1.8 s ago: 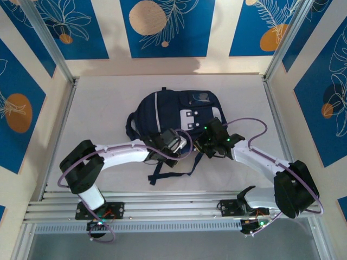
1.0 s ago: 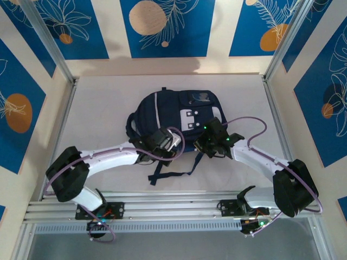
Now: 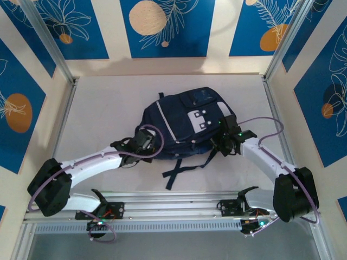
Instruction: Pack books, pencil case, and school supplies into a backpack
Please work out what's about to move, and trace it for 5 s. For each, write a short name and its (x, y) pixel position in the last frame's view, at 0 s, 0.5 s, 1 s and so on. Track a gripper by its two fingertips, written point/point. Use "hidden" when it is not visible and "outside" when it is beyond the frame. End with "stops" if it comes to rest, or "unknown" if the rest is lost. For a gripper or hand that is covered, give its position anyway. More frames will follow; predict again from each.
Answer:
navy backpack: (186, 123) (191, 126) (191, 127) (191, 127) (191, 126) (191, 126) (190, 126) (191, 126) (194, 126) (196, 125) (193, 123)
left gripper: (156, 152)/(158, 150) (164, 156)/(165, 149) (181, 163)/(184, 153) (189, 162)/(192, 151) (186, 160)/(190, 150) (184, 158)/(187, 151) (182, 157)/(184, 152) (180, 157)/(183, 153) (175, 156)/(177, 153) (167, 153)/(168, 149) (180, 160)/(179, 152)
right gripper: (210, 141)/(213, 144) (213, 141)/(215, 144) (211, 141)/(214, 145) (209, 143)/(211, 147) (209, 145)/(211, 149) (201, 146)/(208, 155) (191, 148)/(201, 162) (190, 149)/(195, 155) (195, 149)/(198, 153) (199, 148)/(201, 152) (192, 148)/(195, 152)

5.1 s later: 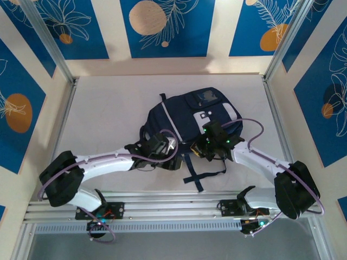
left gripper: (183, 162)/(181, 153) (182, 159)/(182, 153) (181, 157)/(182, 152) (174, 155)/(176, 152) (172, 156)/(173, 151) (183, 157)/(182, 149) (187, 156)/(184, 149) (183, 157)/(182, 152) (180, 157)/(180, 152) (179, 159)/(180, 153) (177, 159)/(178, 154)
right gripper: (191, 148)/(194, 152) (190, 148)/(192, 152) (188, 148)/(191, 152) (193, 148)/(195, 152) (199, 147)/(201, 150) (195, 146)/(198, 149) (193, 145)/(196, 149) (192, 145)/(195, 148) (192, 145)/(194, 149) (192, 148)/(195, 152) (193, 149)/(196, 153)

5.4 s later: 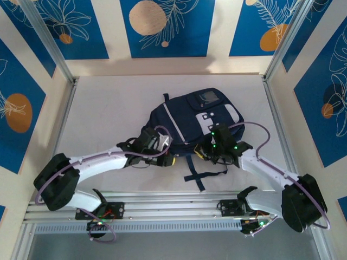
navy backpack: (194, 123) (197, 125) (200, 127) (200, 127) stops
left gripper: (175, 159)/(175, 155) (167, 156)/(165, 152) (164, 155)/(161, 150) (180, 162)/(178, 155) (194, 168)/(192, 158) (197, 164)/(196, 156) (191, 163)/(192, 157) (188, 164)/(190, 157) (187, 164)/(188, 157) stops
right gripper: (194, 149)/(197, 153) (201, 151)/(204, 154) (206, 151)/(209, 155) (205, 151)/(208, 154) (204, 150)/(206, 154) (203, 150)/(205, 154) (202, 150)/(204, 154) stops

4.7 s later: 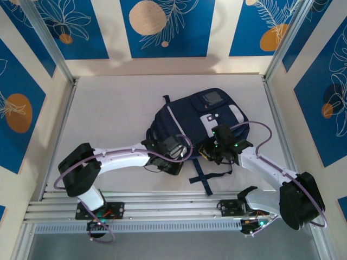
navy backpack: (198, 125) (198, 125) (198, 125) (198, 125) (198, 125) (198, 125) (198, 125) (197, 126) (192, 129) (189, 130) (188, 129)
left gripper: (183, 165)/(187, 158) (186, 165)/(187, 158) (188, 165)/(188, 159) (189, 165)/(187, 159) (186, 164)/(185, 159) (183, 163)/(183, 159) (181, 165)/(180, 161) (178, 167)/(176, 163) (168, 168)/(166, 164) (162, 167)/(160, 163) (161, 166)/(159, 162)
right gripper: (199, 151)/(202, 154) (199, 151)/(202, 154) (199, 151)/(202, 154) (199, 151)/(202, 154) (199, 151)/(202, 154) (200, 151)/(202, 154) (198, 148)/(201, 152) (197, 146)/(199, 150) (182, 139)/(183, 145) (172, 143)/(175, 149) (172, 150)/(177, 159)

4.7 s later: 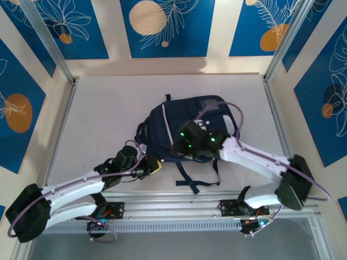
navy backpack: (188, 129) (188, 129) (188, 129) (189, 129) (192, 129) (199, 130) (204, 127) (207, 129) stops
left gripper: (161, 166)/(159, 162) (161, 166)/(159, 162) (160, 165)/(158, 161) (158, 161)/(156, 157) (153, 156)/(152, 153) (153, 152)/(152, 149) (157, 148)/(156, 145) (164, 149)/(162, 146) (168, 152)/(166, 149) stops
right gripper: (171, 148)/(175, 154) (172, 150)/(178, 162) (174, 152)/(181, 165) (179, 155)/(182, 162) (186, 156)/(189, 162) (200, 156)/(203, 161) (209, 149)/(213, 153) (195, 154)/(206, 166) (183, 155)/(196, 173) (182, 153)/(191, 169) (185, 156)/(190, 165)

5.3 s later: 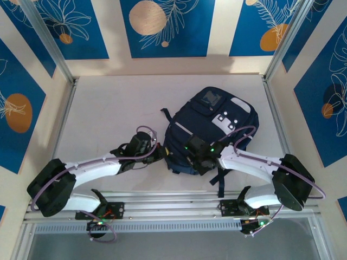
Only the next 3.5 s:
navy backpack: (210, 131) (211, 131) (214, 131) (216, 130) (204, 123) (198, 120) (194, 119) (191, 118)
left gripper: (169, 153)/(168, 150) (166, 147)/(165, 144) (170, 138)/(168, 134) (175, 126)/(173, 121) (155, 98)/(152, 91) (144, 105)/(141, 98) (136, 121)/(135, 114) (128, 138)/(128, 131)
right gripper: (188, 158)/(191, 164) (196, 161)/(199, 166) (208, 164)/(212, 168) (211, 164)/(215, 168) (178, 152)/(188, 158) (184, 144)/(193, 150) (202, 138)/(207, 143) (220, 132)/(222, 137)

